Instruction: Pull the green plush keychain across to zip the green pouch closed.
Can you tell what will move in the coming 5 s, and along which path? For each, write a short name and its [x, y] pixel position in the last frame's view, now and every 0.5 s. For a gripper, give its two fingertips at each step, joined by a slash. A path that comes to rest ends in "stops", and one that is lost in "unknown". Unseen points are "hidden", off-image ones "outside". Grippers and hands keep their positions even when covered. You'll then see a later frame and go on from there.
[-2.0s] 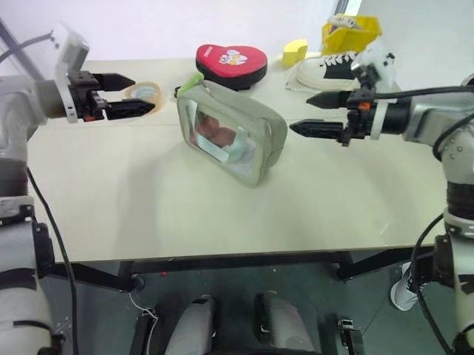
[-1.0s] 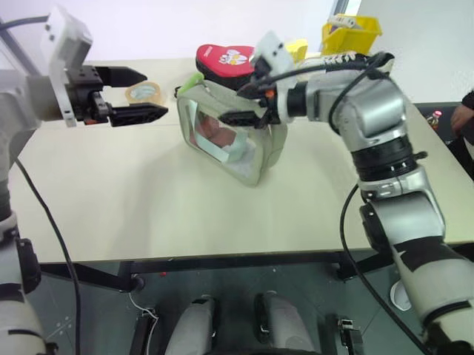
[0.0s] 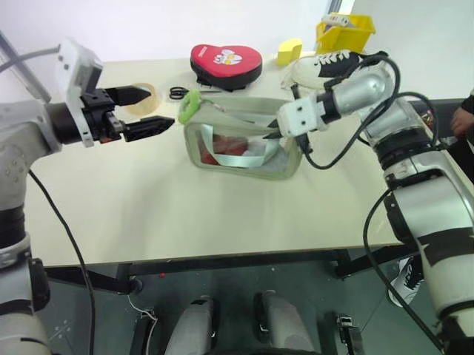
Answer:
green pouch with clear window: [244, 137] [248, 136] [254, 135] [250, 135] [247, 139] [244, 146] [238, 148] stops
green plush keychain: [190, 107] [192, 106] [196, 106] [191, 107] [188, 112] [184, 118] [176, 122] [168, 129] [170, 129] stops
left gripper: [175, 121]/[152, 93] [183, 129]/[160, 102] [179, 119]/[156, 92] [179, 119]/[156, 91] [174, 119]/[149, 91] [166, 120]/[141, 93] [171, 120]/[148, 93] [176, 120]/[153, 92] [169, 125]/[147, 101] [167, 129]/[145, 108] [176, 129]/[159, 109]
right gripper: [263, 138]/[267, 126] [271, 129]/[267, 104] [233, 135]/[230, 109] [236, 134]/[237, 113] [233, 131]/[236, 124] [232, 136]/[236, 125] [226, 140]/[230, 129] [221, 149]/[220, 126] [249, 144]/[251, 129] [272, 139]/[276, 130] [271, 141]/[276, 132]

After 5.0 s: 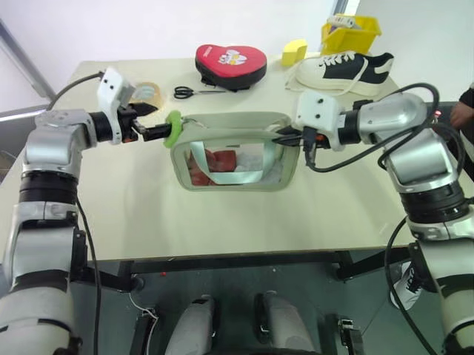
green plush keychain: [173, 129] [173, 126] [216, 111] [217, 113] [217, 113] [218, 113] [220, 114] [225, 113] [257, 110] [323, 128] [303, 148]
left gripper: [176, 129]/[159, 109] [171, 124]/[169, 120] [218, 106]/[215, 102] [208, 121]/[201, 112] [194, 137]/[183, 123] [189, 141]/[184, 137] [191, 143]/[186, 139] [193, 144]/[187, 140] [194, 144]/[188, 140] [193, 146]/[186, 139] [196, 149]/[182, 133]
right gripper: [271, 141]/[276, 132] [272, 139]/[276, 131] [267, 139]/[271, 131] [267, 138]/[271, 130] [266, 138]/[271, 130] [253, 138]/[258, 122] [221, 138]/[228, 104] [216, 132]/[223, 100] [253, 114]/[257, 106] [316, 135]/[323, 127] [298, 159]/[311, 141]

